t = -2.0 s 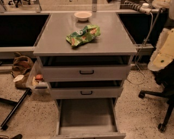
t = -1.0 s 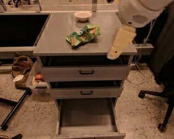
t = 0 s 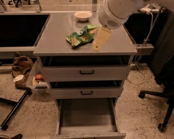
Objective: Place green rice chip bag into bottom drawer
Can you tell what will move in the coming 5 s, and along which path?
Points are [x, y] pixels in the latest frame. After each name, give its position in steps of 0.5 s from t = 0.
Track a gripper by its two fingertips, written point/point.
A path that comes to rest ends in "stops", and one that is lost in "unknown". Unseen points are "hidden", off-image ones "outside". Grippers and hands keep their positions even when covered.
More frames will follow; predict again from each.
robot gripper: [95, 51]/[93, 47] [87, 43]/[86, 40] [80, 41]/[79, 37] [79, 44]/[79, 39] [80, 43]/[79, 38] [81, 40]/[81, 35] [85, 38]/[84, 33] [91, 40]/[90, 35] [92, 39]/[91, 34] [91, 36]/[91, 33] [91, 34]/[91, 32]

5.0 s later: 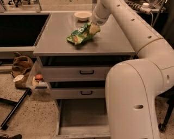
green rice chip bag: [83, 33] [88, 31] [94, 28] [94, 31] [92, 40] [89, 53] [86, 67] [88, 76] [88, 83] [87, 89] [85, 95]
robot gripper: [91, 34]/[91, 32] [96, 31]/[95, 29] [101, 27]/[100, 26] [102, 31]/[101, 29] [100, 41]/[100, 39] [97, 54]/[97, 52] [94, 67]/[94, 65] [95, 78]/[95, 75] [94, 86]/[95, 83] [92, 92]/[93, 90] [91, 99]/[91, 96]

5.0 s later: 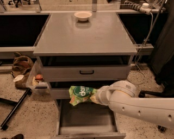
green rice chip bag: [85, 95] [86, 97] [85, 100] [83, 108] [81, 110] [79, 110] [77, 109] [76, 112] [77, 115] [79, 116] [80, 118]
robot gripper: [91, 99]/[91, 96] [91, 101]/[92, 98] [90, 104]/[91, 102] [86, 112]/[87, 110] [85, 115]/[86, 112] [83, 114]/[84, 112] [80, 114]/[81, 112] [80, 116]/[81, 114] [81, 119]/[82, 116] [83, 120]/[84, 117] [83, 121]/[85, 119]

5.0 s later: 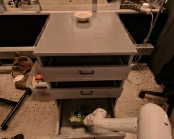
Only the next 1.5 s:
robot gripper: [83, 121]/[85, 119] [84, 121]/[85, 119] [84, 122]/[85, 118] [81, 124]/[85, 116]

